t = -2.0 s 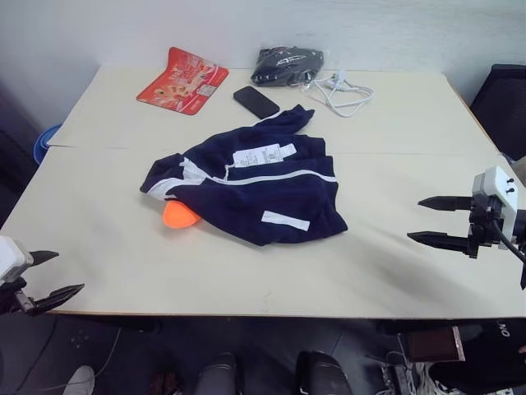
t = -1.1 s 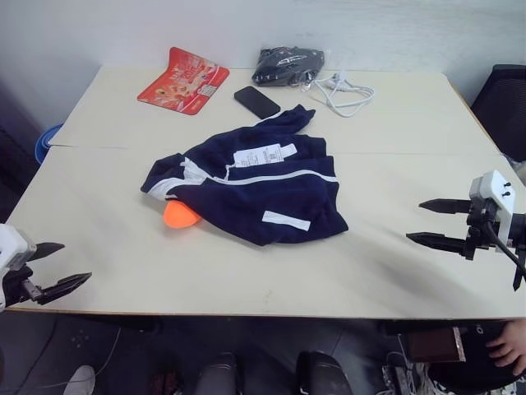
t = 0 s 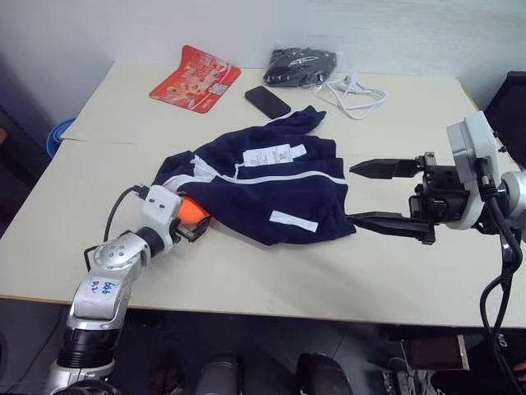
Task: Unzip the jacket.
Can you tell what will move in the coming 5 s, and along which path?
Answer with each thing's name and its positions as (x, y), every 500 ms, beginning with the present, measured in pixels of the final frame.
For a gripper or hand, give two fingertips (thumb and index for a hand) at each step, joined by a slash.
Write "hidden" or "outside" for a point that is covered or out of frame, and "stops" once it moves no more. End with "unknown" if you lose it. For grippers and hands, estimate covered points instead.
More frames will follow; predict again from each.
navy zip jacket: (261, 184) (257, 184) (254, 183) (251, 183) (254, 184) (248, 182) (244, 181) (256, 188) (275, 239) stops
orange carrot-shaped scrubber: (192, 206) (187, 207) (122, 213) (57, 219) (44, 221) (36, 227) (26, 231) (36, 225) (43, 223) (50, 219) hidden
white paper hang tag: (268, 156) (264, 156) (261, 156) (259, 156) (261, 156) (255, 155) (250, 154) (259, 161) (283, 210) stops
left gripper: (182, 198)/(210, 217) (178, 207)/(193, 212) (116, 217)/(133, 219) (55, 228)/(73, 226) (7, 225)/(57, 228) (152, 191)/(170, 221) (184, 200)/(187, 215) (200, 216)/(201, 221) (202, 279)/(203, 284) (205, 274)/(206, 279) (205, 241)/(208, 267)
right gripper: (349, 170)/(345, 216) (354, 166)/(347, 210) (343, 170)/(339, 215) (333, 174)/(330, 220) (335, 183)/(333, 227) (323, 191)/(324, 232) (309, 197)/(310, 230) (339, 222)/(339, 227) (370, 295)/(372, 300) (366, 291)/(367, 299) (333, 238)/(336, 273)
human hand: (519, 360)/(513, 368) (522, 358)/(516, 365) outside outside outside outside outside outside (501, 364)/(506, 373) (508, 369)/(513, 379) outside

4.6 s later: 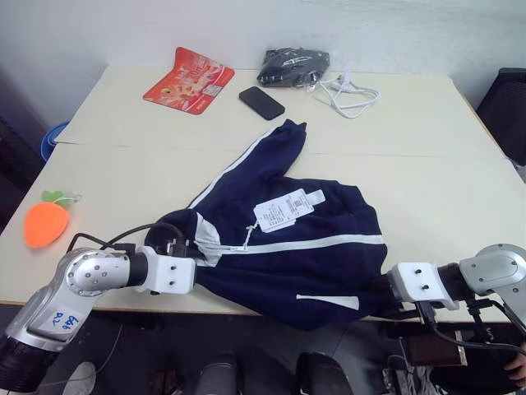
navy zip jacket: (275, 241) (274, 243) (272, 244) (270, 245) (268, 245) (263, 244) (267, 245) stops
orange carrot-shaped scrubber: (48, 221) hidden hidden hidden hidden (25, 230) (30, 227) (40, 224) stops
white paper hang tag: (284, 210) (282, 210) (279, 210) (277, 211) (275, 213) (265, 207) (269, 208) (313, 216) (324, 218) (316, 220) (311, 219)
left gripper: (205, 263)/(205, 281) (205, 235)/(209, 264) (208, 209)/(214, 246) (205, 205)/(212, 243) (203, 202)/(211, 240) (205, 200)/(214, 237) (209, 216)/(215, 252) (220, 232)/(220, 267) stops
right gripper: (365, 284)/(367, 312) (325, 227)/(328, 263) (288, 182)/(293, 224) (281, 191)/(288, 228) (273, 200)/(282, 232) (262, 212)/(270, 222) (268, 212)/(270, 216) (311, 219)/(312, 222) (338, 218)/(339, 222) (336, 215)/(335, 231) (309, 210)/(309, 234)

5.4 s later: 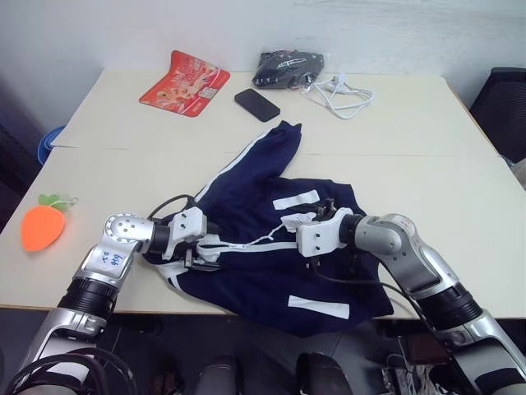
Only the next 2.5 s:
white paper hang tag: (311, 220) (313, 215) (362, 211) (429, 209) (505, 187) (413, 218)
right gripper: (285, 208)/(288, 231) (282, 216)/(284, 220) (331, 212)/(333, 216) (394, 207)/(396, 211) (472, 184)/(473, 188) (404, 201)/(400, 217)

